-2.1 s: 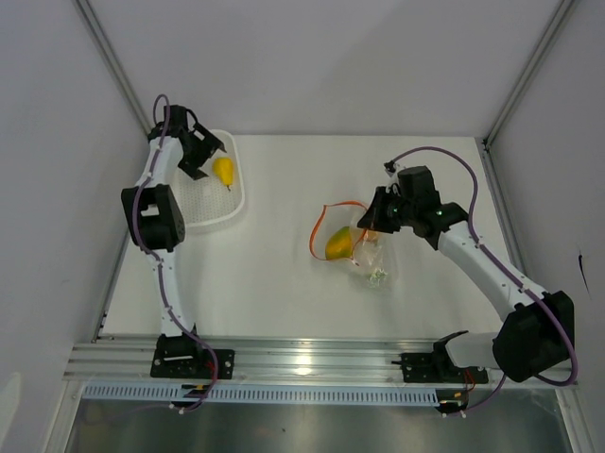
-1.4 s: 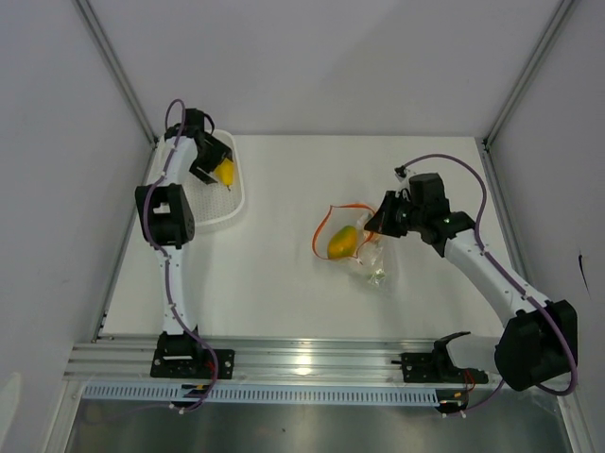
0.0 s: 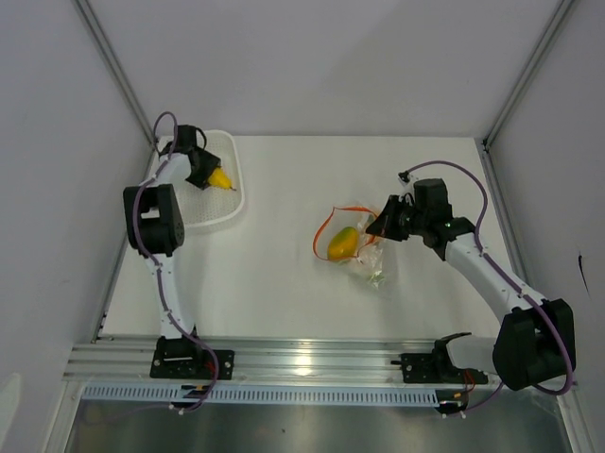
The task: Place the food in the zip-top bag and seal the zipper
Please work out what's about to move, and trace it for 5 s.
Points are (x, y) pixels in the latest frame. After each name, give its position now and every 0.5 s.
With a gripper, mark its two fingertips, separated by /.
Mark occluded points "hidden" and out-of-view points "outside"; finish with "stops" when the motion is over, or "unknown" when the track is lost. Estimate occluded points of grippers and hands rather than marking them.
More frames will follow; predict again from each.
yellow pear: (218, 177) (226, 176) (307, 207) (346, 230) (356, 230) (358, 227) (361, 230) (362, 234) (364, 236) (361, 227) (349, 239)
clear zip-top bag with orange zipper: (354, 244) (354, 244) (359, 241) (360, 241) (364, 242) (367, 242) (367, 243) (367, 246) (369, 247) (366, 240) (351, 249)
orange-green mango: (343, 243) (344, 243) (350, 243) (351, 246) (353, 245) (354, 242) (354, 244) (356, 247) (357, 249) (364, 254) (355, 265)
white cauliflower with green leaves: (370, 262) (370, 263) (377, 264) (379, 264) (379, 268) (376, 268) (377, 271) (377, 277) (379, 277) (364, 269) (340, 270)
small pale orange food piece: (372, 238) (373, 238) (380, 233) (380, 233) (384, 238) (388, 240) (389, 239) (391, 240) (392, 243) (369, 238) (343, 251)
robot's left gripper: (211, 183)/(219, 168) (216, 178)/(225, 162) (307, 203)/(319, 198) (348, 223)/(360, 220) (355, 226)/(369, 220) (351, 229)/(374, 219) (340, 226)/(363, 224) (320, 228)/(347, 227) (335, 243)/(337, 243) (351, 238)/(351, 238) (340, 251)/(340, 251)
robot's right gripper: (368, 229)/(368, 229) (368, 230)/(368, 230) (369, 219)/(369, 219) (368, 221)/(368, 221) (368, 222)/(368, 222) (371, 221)/(371, 221) (376, 221)/(376, 221) (377, 223)/(377, 223) (378, 225)/(378, 225) (384, 218)/(384, 218) (378, 234)/(378, 234)

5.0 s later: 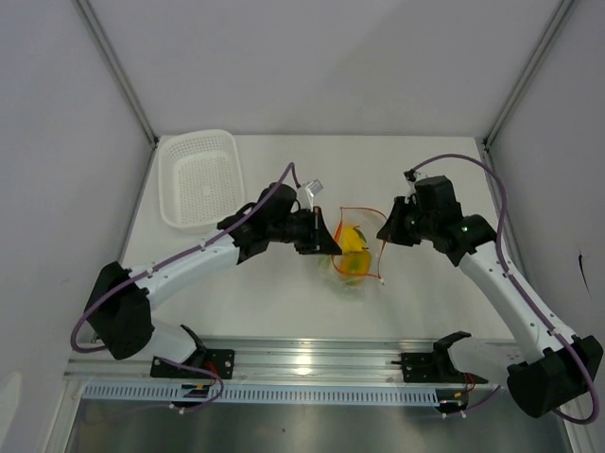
yellow pear: (350, 239) (328, 241) (328, 234) (329, 238) (329, 240) (327, 241) (326, 241) (325, 242) (326, 260) (324, 273) (325, 282)
clear zip-top bag with orange zipper: (352, 249) (337, 243) (335, 241) (331, 243) (328, 244) (326, 244) (325, 244) (325, 246) (329, 266) (330, 282) (332, 294)
orange-green mango: (355, 265) (346, 257) (345, 250) (346, 250) (345, 250) (343, 251) (341, 250) (341, 251) (344, 272) (345, 286) (347, 292)
white cauliflower with green leaves: (340, 270) (328, 269) (325, 266) (325, 270) (325, 272) (323, 272) (321, 272) (322, 273) (331, 293) (336, 306) (341, 315)
small pale orange food piece: (344, 251) (322, 249) (316, 248) (310, 253) (307, 254) (306, 254) (304, 254) (304, 255) (316, 272) (321, 282) hidden
robot's left gripper: (341, 252)/(341, 252) (320, 244)/(320, 244) (326, 250)/(326, 250) (326, 243)/(326, 243) (325, 243)/(325, 243) (321, 243)/(321, 243) (320, 243)/(320, 243) (316, 243)/(319, 242) (292, 217)/(311, 236) (327, 238)/(324, 275) (343, 260)/(336, 294)
robot's right gripper: (378, 235)/(378, 235) (353, 212)/(353, 212) (346, 218)/(359, 218) (366, 255)/(381, 250) (366, 253)/(381, 248) (358, 247)/(363, 244) (357, 241)/(363, 236) (356, 241)/(356, 240) (336, 246)/(336, 246) (341, 273)/(342, 272) (342, 276)/(342, 276)

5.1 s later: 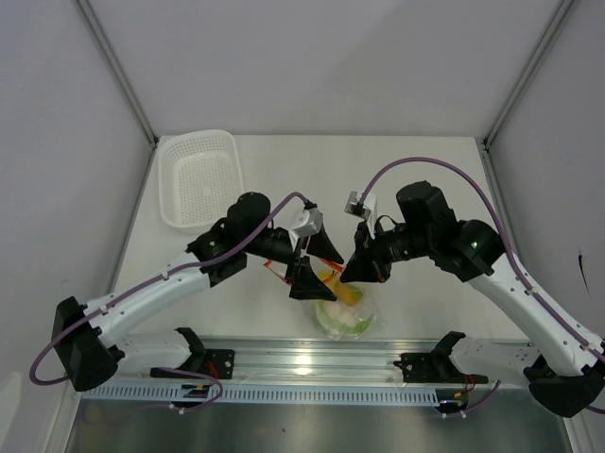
yellow pear: (325, 284) (311, 283) (305, 284) (308, 284) (308, 284) (305, 285) (304, 280) (306, 279) (310, 278) stops
clear zip-top bag with orange zipper: (333, 297) (319, 295) (313, 296) (313, 294) (313, 295) (313, 298) (310, 291) (313, 289) (316, 289) stops
orange-green mango: (348, 293) (336, 290) (330, 288) (332, 288) (332, 288) (331, 286) (328, 282) (332, 280) stops
white cauliflower with green leaves: (342, 317) (329, 313) (321, 311) (322, 311) (323, 311) (324, 310) (325, 305) (329, 303) (332, 303) stops
robot's left gripper: (344, 264)/(337, 297) (336, 273)/(337, 282) (330, 266)/(333, 295) (343, 261)/(341, 292) (340, 274)/(340, 289) (338, 282)/(338, 282) (335, 272)/(335, 272) (338, 272)/(338, 272) (338, 264)/(339, 277) (344, 250)/(346, 271) (338, 250)/(341, 267)

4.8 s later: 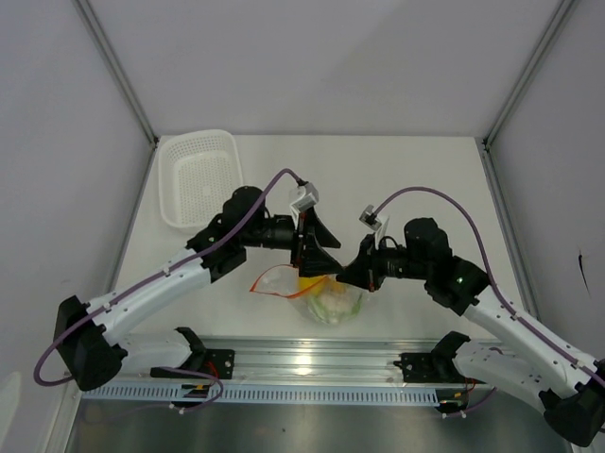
clear zip-top bag with orange zipper: (318, 292) (320, 288) (324, 290) (327, 291) (323, 293) (321, 286) (321, 279) (318, 282) stops
robot's left gripper: (341, 246)/(344, 268) (338, 249)/(343, 271) (339, 257)/(340, 260) (340, 264)/(340, 264) (341, 271)/(341, 271) (339, 276)/(339, 276) (345, 257)/(345, 257) (345, 261)/(345, 261) stops
robot's right gripper: (337, 277)/(337, 277) (333, 269)/(333, 269) (333, 270)/(333, 270) (334, 271)/(335, 271) (333, 276)/(333, 275) (329, 280)/(329, 280) (345, 254)/(345, 254) (346, 258)/(352, 253) (339, 278)/(346, 268) (342, 272)/(351, 263) (335, 273)/(347, 259)

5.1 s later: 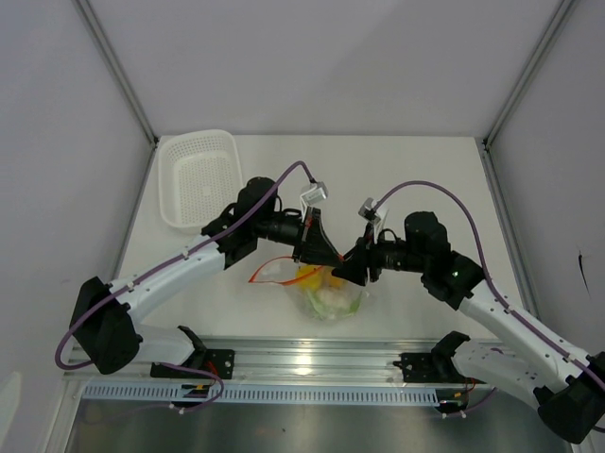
yellow pear: (309, 277) (310, 278) (314, 279) (308, 277) (309, 277) (312, 273) (316, 268) (322, 263) (329, 261) (338, 263) (332, 263)
clear zip-top bag with orange zipper: (319, 285) (319, 288) (325, 285) (317, 283) (318, 284) (321, 281) (324, 277) (329, 273) (339, 272) (347, 271) (341, 273)
orange-green mango: (335, 277) (335, 279) (340, 278) (334, 275) (333, 277) (336, 274) (339, 272) (343, 268) (351, 267) (359, 264) (355, 269)
white cauliflower with green leaves: (334, 300) (334, 302) (337, 301) (332, 297) (331, 299) (332, 297) (333, 293) (337, 289) (347, 287) (357, 286) (351, 289)
robot's left gripper: (343, 263)/(343, 263) (338, 254)/(340, 265) (331, 263)/(333, 268) (332, 267)/(332, 267) (331, 258)/(335, 271) (334, 248)/(339, 259) (337, 252)/(337, 252) (338, 245)/(338, 245) (341, 243)/(341, 243) (340, 242)/(340, 242) (340, 248)/(340, 248)
robot's right gripper: (332, 270)/(338, 261) (329, 271)/(329, 271) (333, 266)/(333, 266) (332, 269)/(333, 269) (332, 267)/(332, 267) (331, 267)/(331, 267) (329, 262)/(329, 262) (337, 249)/(337, 249) (343, 247)/(343, 247) (348, 245)/(348, 245) (337, 259)/(341, 256)

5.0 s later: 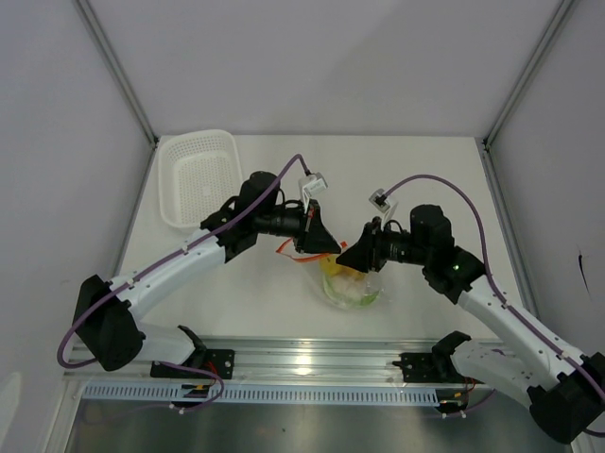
yellow pear: (332, 263) (316, 266) (328, 257) (341, 248) (339, 248) (329, 262) (314, 272) (304, 273) (304, 273) (307, 271) (309, 269)
clear zip-top bag with orange zipper: (340, 274) (324, 276) (339, 267) (354, 259) (353, 259) (340, 269) (326, 277) (315, 280) stops
orange-green mango: (354, 269) (339, 265) (350, 260) (361, 254) (359, 254) (352, 263) (339, 269) (330, 270) stops
white cauliflower with green leaves: (350, 289) (337, 288) (347, 282) (358, 276) (355, 276) (348, 285) (336, 292) (326, 293) (327, 295) stops
robot's left gripper: (340, 249)/(340, 249) (340, 249)/(340, 249) (339, 238)/(339, 238) (332, 243)/(335, 246) (321, 236)/(333, 250) (324, 228)/(335, 253) (330, 258)/(330, 258) (329, 262)/(329, 262) (328, 255)/(333, 266) (338, 242)/(340, 249) (337, 247)/(339, 250)
robot's right gripper: (336, 259)/(340, 256) (333, 254)/(333, 254) (337, 241)/(337, 241) (351, 233)/(351, 233) (348, 237)/(348, 237) (340, 251)/(340, 251) (340, 254)/(341, 253) (336, 261)/(337, 259) (333, 259)/(333, 259) stops

